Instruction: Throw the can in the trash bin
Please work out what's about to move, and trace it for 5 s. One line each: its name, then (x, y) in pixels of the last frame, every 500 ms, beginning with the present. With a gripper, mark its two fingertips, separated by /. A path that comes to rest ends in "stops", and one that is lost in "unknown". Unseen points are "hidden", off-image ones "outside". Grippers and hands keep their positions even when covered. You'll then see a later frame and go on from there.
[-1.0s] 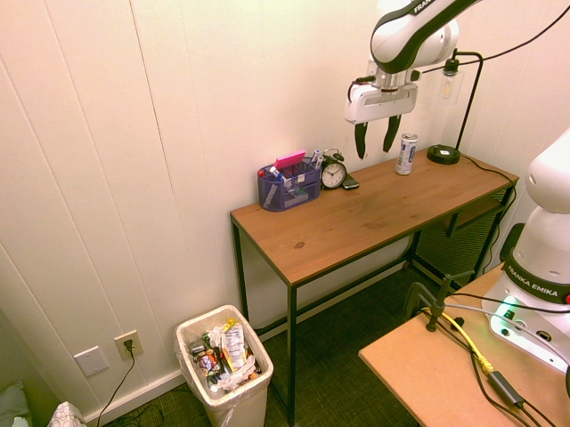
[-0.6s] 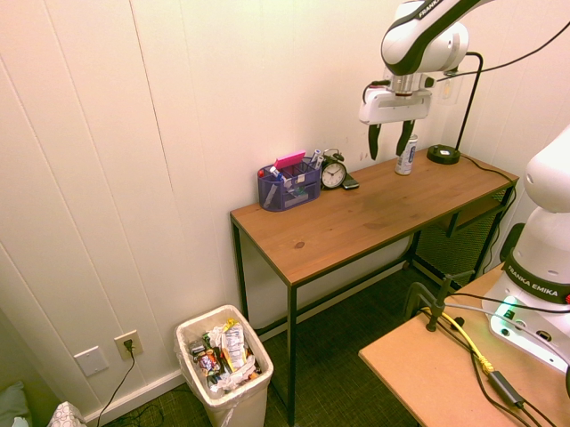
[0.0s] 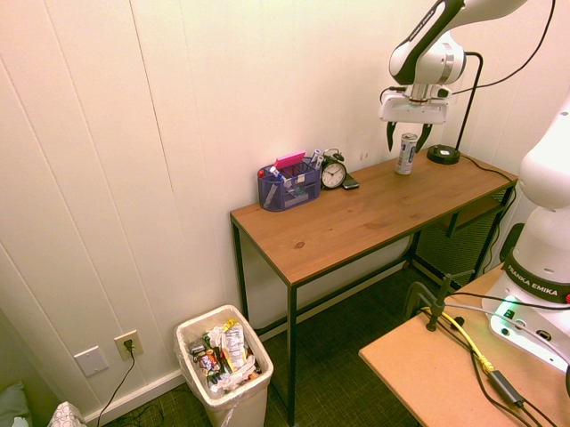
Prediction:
white and blue drink can: (406, 154) (406, 154) (406, 154) (406, 154) (408, 153) (411, 151) (367, 149) (290, 156) (245, 203) (239, 290) (235, 353)
robot gripper: (390, 150)/(416, 151) (394, 138)/(420, 139) (393, 153)/(418, 153) (397, 155)/(419, 155) (401, 155)/(416, 155) (405, 154)/(418, 156) (362, 150)/(377, 151) (286, 160)/(303, 155) (236, 183)/(254, 174) (214, 205)/(236, 194) (199, 222)/(223, 209)

